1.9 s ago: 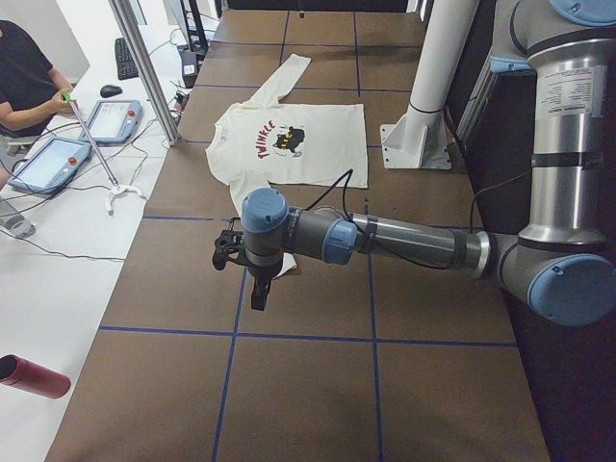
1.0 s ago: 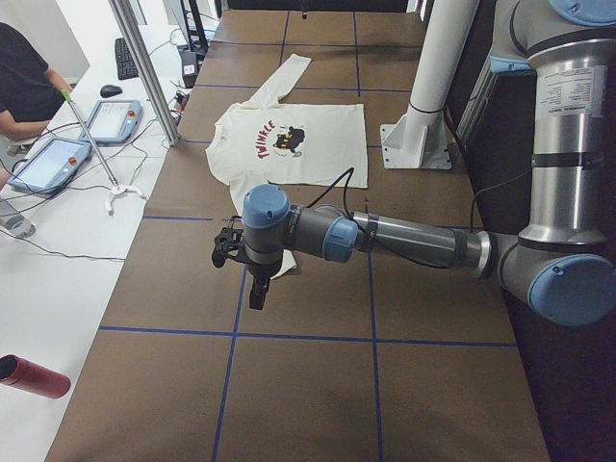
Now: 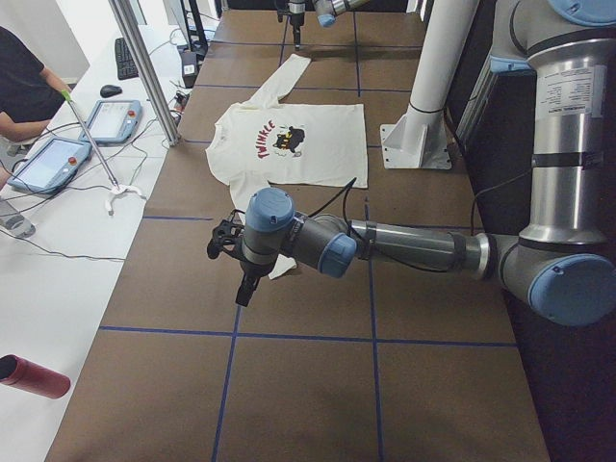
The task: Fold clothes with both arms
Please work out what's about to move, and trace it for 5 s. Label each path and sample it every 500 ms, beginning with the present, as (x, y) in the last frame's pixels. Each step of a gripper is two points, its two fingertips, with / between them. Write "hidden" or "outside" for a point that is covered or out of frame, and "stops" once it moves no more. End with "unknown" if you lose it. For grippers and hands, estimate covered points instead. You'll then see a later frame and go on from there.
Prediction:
robot's right gripper: (297, 51)/(296, 44) (294, 57)/(294, 50) (294, 58)/(294, 55) (291, 57)/(291, 56) (289, 55)/(289, 55) (276, 68)/(277, 68) (266, 106)/(266, 106) (270, 146)/(270, 146) (277, 160)/(277, 159) (275, 161)/(275, 161) (273, 164)/(274, 162)

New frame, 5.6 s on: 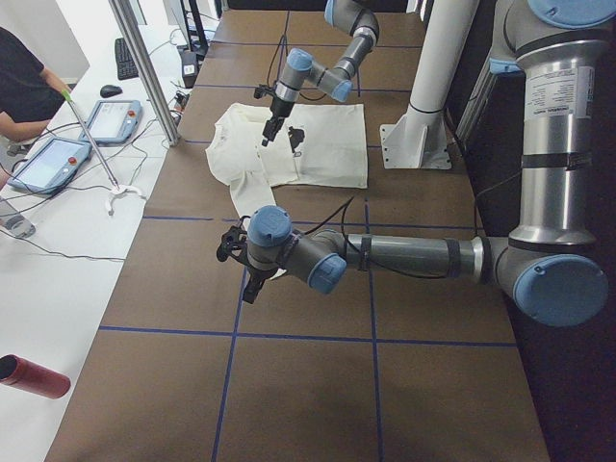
robot's left gripper: (253, 296)/(268, 268) (259, 285)/(270, 260) (265, 282)/(271, 260) (271, 282)/(276, 264) (274, 275)/(276, 268) (278, 244)/(278, 243) (266, 199)/(266, 198) (270, 120)/(270, 119) (298, 87)/(298, 86) (302, 91)/(302, 91) (297, 89)/(295, 81)
robot's right gripper: (265, 148)/(271, 143) (262, 100)/(268, 98) (266, 75)/(272, 73) (268, 73)/(273, 71) (268, 71)/(274, 69) (271, 69)/(278, 66) (275, 65)/(281, 63) (282, 48)/(287, 45) (283, 40)/(287, 37) stops

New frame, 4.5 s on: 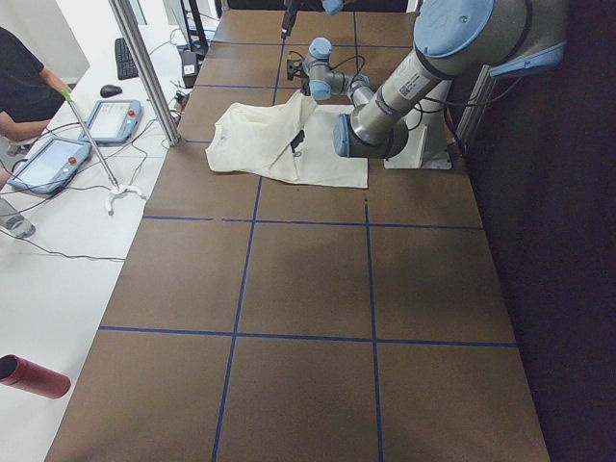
robot's left gripper: (302, 91)/(302, 91) (296, 89)/(295, 80) (289, 103)/(287, 85) (291, 128)/(293, 112) (290, 138)/(292, 121) (290, 139)/(292, 122) stops
robot's right gripper: (283, 39)/(287, 37) (284, 41)/(289, 39) (301, 61)/(306, 58) (327, 93)/(332, 88) (347, 106)/(351, 100) (354, 108)/(357, 104) (358, 107)/(358, 106) stops

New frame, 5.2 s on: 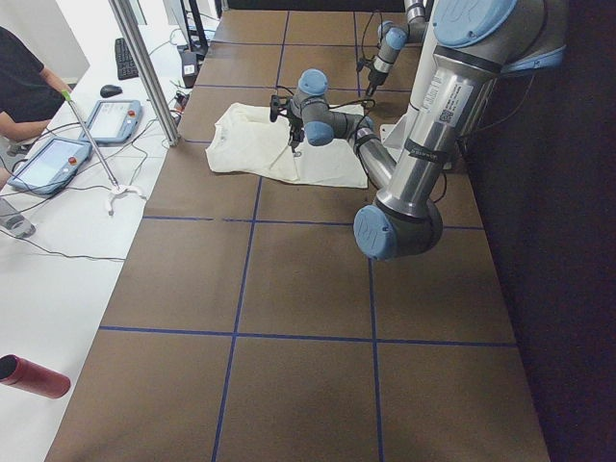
robot's left gripper: (290, 144)/(291, 127) (296, 160)/(294, 143) (332, 175)/(327, 160) (360, 186)/(354, 173) (365, 189)/(359, 178) (366, 191)/(360, 180) (367, 191)/(362, 182) (365, 183)/(365, 183) (367, 168)/(367, 168) (378, 157)/(378, 157) (332, 152)/(332, 151)
robot's right gripper: (363, 106)/(363, 106) (361, 101)/(361, 101) (361, 101)/(361, 101) (361, 102)/(361, 102) (361, 102)/(361, 102) (361, 102)/(361, 102) (361, 102)/(361, 102) (361, 102)/(361, 102) (365, 99)/(365, 99) (370, 97)/(370, 97) (339, 93)/(339, 93)

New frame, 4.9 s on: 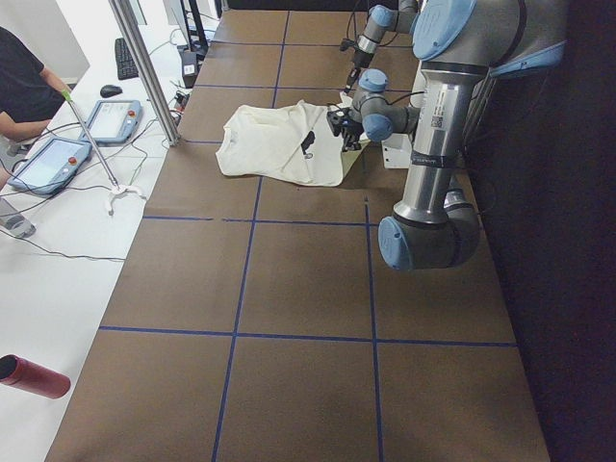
cream long-sleeve printed shirt: (288, 142) (277, 142) (267, 142) (264, 142) (262, 143) (262, 144) (262, 145) (262, 145) (262, 145) (263, 144) (269, 141)
robot's left gripper: (343, 151)/(343, 150) (283, 153)/(283, 153) (245, 164)/(245, 163) (236, 174)/(236, 174) (234, 177)/(234, 177) (235, 181)/(233, 174) (236, 174)/(235, 163) (237, 175)/(235, 165) (237, 178)/(236, 167) stops
robot's right gripper: (345, 93)/(345, 93) (303, 94)/(303, 94) (267, 93)/(267, 93) (249, 93)/(249, 93) (244, 99)/(244, 99) (246, 104)/(249, 102) (267, 95)/(276, 89) (289, 100)/(300, 95) (294, 104)/(305, 100) (296, 107)/(302, 104) (299, 105)/(300, 104)

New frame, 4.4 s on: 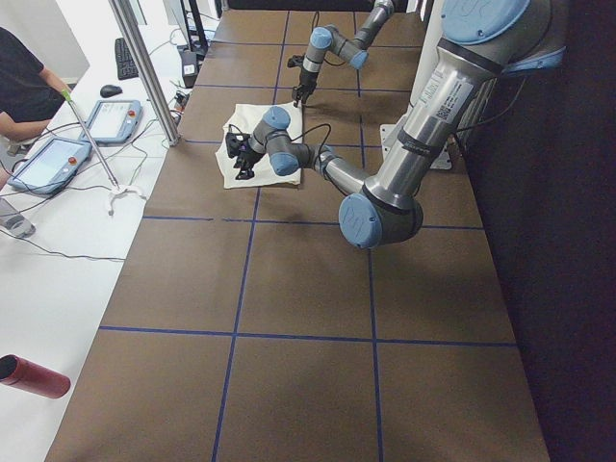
cream long-sleeve printed shirt: (262, 145) (268, 142) (273, 138) (286, 135) (300, 131) (315, 127) (316, 127) (315, 128) (313, 129) (300, 135) (287, 141)
robot's left gripper: (238, 180)/(236, 169) (238, 181)/(236, 170) (238, 178)/(236, 168) (252, 166)/(251, 155) (281, 155)/(279, 141) (304, 164)/(300, 151) (305, 172)/(302, 161) (304, 171)/(302, 165) (291, 169)/(291, 168) (249, 165)/(249, 164) (218, 152)/(218, 151)
robot's right gripper: (296, 107)/(303, 104) (298, 106)/(300, 105) (310, 97)/(310, 97) (359, 92)/(360, 91) (363, 93)/(369, 90) (332, 81)/(344, 78) (324, 81)/(336, 79) (323, 82)/(335, 79) (323, 82)/(335, 79) (317, 82)/(329, 80) (312, 85)/(324, 85)

